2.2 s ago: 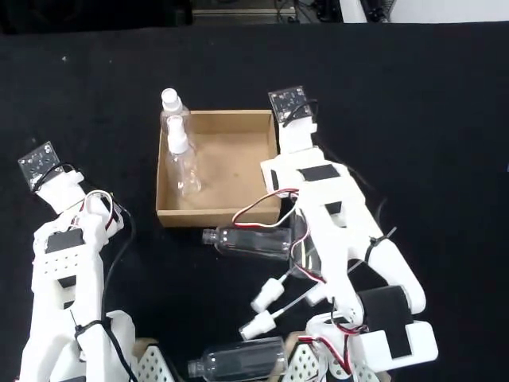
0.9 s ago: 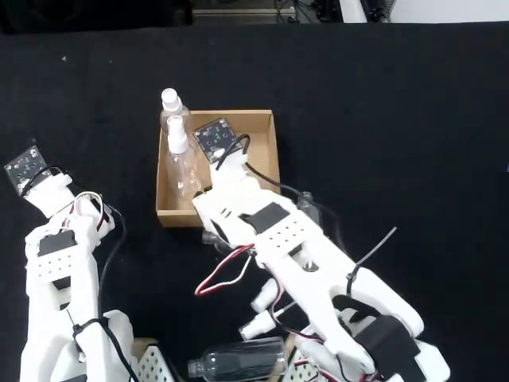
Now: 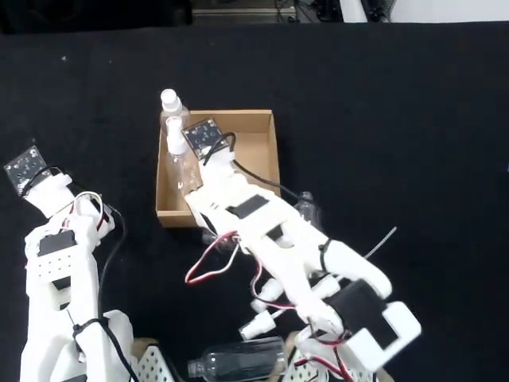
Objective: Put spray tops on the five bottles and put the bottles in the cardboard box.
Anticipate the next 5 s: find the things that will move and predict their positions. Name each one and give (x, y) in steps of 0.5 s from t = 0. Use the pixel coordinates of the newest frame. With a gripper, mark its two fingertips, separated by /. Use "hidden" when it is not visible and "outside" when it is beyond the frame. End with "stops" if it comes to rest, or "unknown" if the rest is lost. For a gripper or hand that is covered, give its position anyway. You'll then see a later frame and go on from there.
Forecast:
clear bottle with spray top: (183, 159) (175, 147) stops
left gripper: (70, 220)/(83, 212) (70, 220)/(83, 212) (70, 220)/(83, 212) (70, 220)/(83, 212) (70, 220)/(83, 212) (70, 220)/(83, 212) (70, 220)/(83, 212) (71, 222)/(83, 213) (69, 218)/(82, 211) (51, 227)/(62, 218) (32, 236)/(41, 226)
right gripper: (191, 187)/(198, 182) (185, 174)/(192, 170) (183, 175)/(191, 171) (183, 174)/(191, 170) (193, 171)/(201, 167) (214, 170)/(222, 165) (240, 210)/(246, 203) (258, 241)/(261, 233) (286, 219)/(289, 212) (263, 251)/(265, 243) (237, 286)/(238, 278)

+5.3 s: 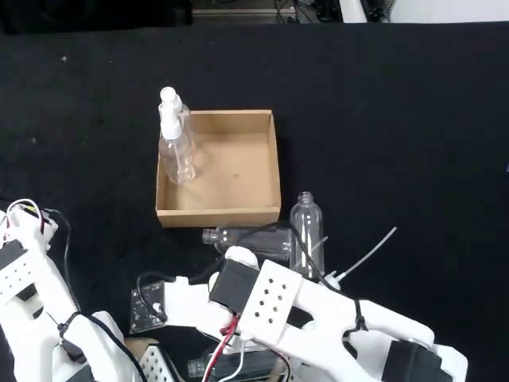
clear plastic bottle: (240, 361) (240, 361) (240, 361) (240, 361) (240, 361) (240, 361) (240, 361) (242, 359) (240, 328) (235, 278) (181, 266)
left gripper: (19, 243)/(27, 232) outside outside (120, 230)/(133, 235) (245, 317)/(250, 339) (248, 336)/(254, 367) (248, 342)/(254, 379) (248, 340)/(253, 376) (245, 310)/(252, 343) (240, 260)/(250, 291) (179, 254)/(193, 271)
right gripper: (220, 309)/(220, 301) (223, 291)/(225, 283) (276, 244)/(281, 237) (353, 188)/(361, 183) outside outside outside outside outside outside outside

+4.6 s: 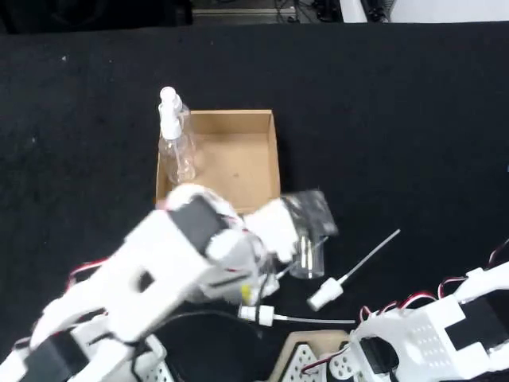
clear plastic bottle: (235, 268) (168, 265) (100, 262) (33, 259) (33, 259) (33, 259) (32, 269) (32, 274) (32, 274) (37, 276) (44, 279)
left gripper: (239, 250)/(250, 281) (164, 255)/(179, 268) (90, 259)/(109, 255) (15, 264)/(38, 242) (14, 263)/(37, 240) (13, 262)/(36, 239) (4, 285)/(12, 261) outside (8, 268)/(25, 291) (15, 270)/(36, 293) (25, 273)/(49, 294)
right gripper: outside outside outside (291, 219)/(302, 214) (291, 223)/(302, 218) (290, 227)/(302, 223) stops

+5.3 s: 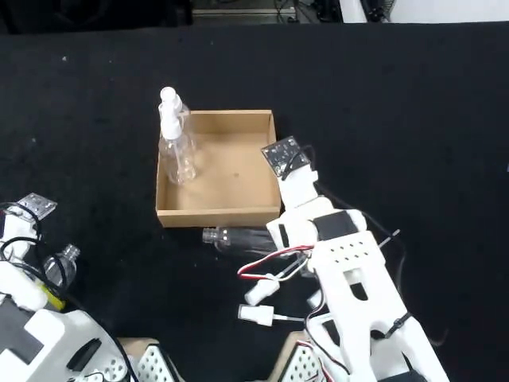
clear plastic bottle: (48, 281) (35, 272) (31, 271) (34, 276) (36, 279) (35, 279) (32, 280) (33, 281) (33, 281) (26, 270) (17, 255)
left gripper: (30, 275)/(56, 295) (18, 270)/(49, 279) (14, 263)/(47, 262) (17, 258)/(50, 257) (20, 257)/(53, 259) (19, 259)/(52, 263) (17, 264)/(49, 271) (18, 266)/(49, 278) (20, 268)/(49, 285) (12, 260)/(42, 269) (4, 252)/(31, 247)

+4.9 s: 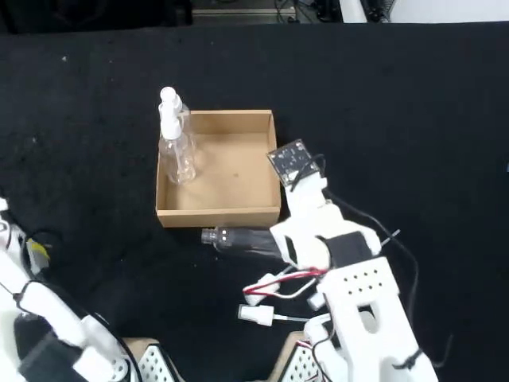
clear plastic bottle: (20, 261) (14, 238) (37, 241) (37, 241) (37, 241) (37, 241) (38, 239) (34, 225) (27, 192) (71, 169) (84, 158)
white spray top: (272, 281) (272, 281) hidden hidden hidden hidden hidden (247, 208) (248, 153) (246, 109) (239, 89)
white spray top: (271, 317) (271, 317) (271, 317) hidden hidden hidden (269, 330) stops
left gripper: (5, 253)/(36, 255) (5, 249)/(22, 223) (23, 250)/(43, 224) (23, 250)/(43, 224) (23, 250)/(43, 224) (23, 250)/(43, 224) (24, 247)/(45, 221) (21, 232)/(42, 207) (6, 194)/(30, 165) (47, 167)/(83, 145) (59, 155)/(99, 134)
right gripper: (292, 229)/(303, 224) (288, 248)/(297, 237) (258, 293)/(258, 270) (262, 296)/(258, 274) (266, 300)/(258, 278) (267, 299)/(257, 280) (260, 281)/(258, 265) (244, 235)/(257, 220) (235, 161)/(259, 147) (230, 114)/(259, 104) (223, 92)/(256, 84)

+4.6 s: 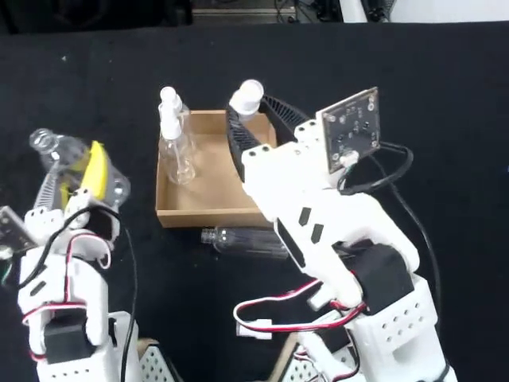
clear plastic bottle: (82, 166) (84, 157) (94, 152) (135, 163) (176, 174) (185, 177) (185, 177) (183, 176) (180, 175) (178, 173) (150, 162)
white spray top: (245, 102) (237, 86) (230, 77) (223, 98) (216, 119) (209, 123) (201, 122) (192, 124) (180, 128) (172, 137) (136, 134)
left gripper: (58, 162)/(96, 142) (60, 153)/(99, 132) (71, 146)/(111, 128) (118, 151)/(154, 149) (166, 157)/(198, 169) (175, 157)/(207, 174) (176, 156)/(206, 174) (173, 155)/(204, 172) (167, 156)/(199, 169) (164, 155)/(199, 169) (129, 151)/(173, 148)
right gripper: (229, 107)/(259, 97) (222, 88)/(256, 80) (215, 78)/(250, 70) (206, 102)/(238, 84) (197, 126)/(226, 98) (190, 131)/(218, 102) (182, 130)/(212, 102) (173, 130)/(205, 103) (163, 132)/(196, 103) (182, 137)/(213, 106) (298, 133)/(327, 121)

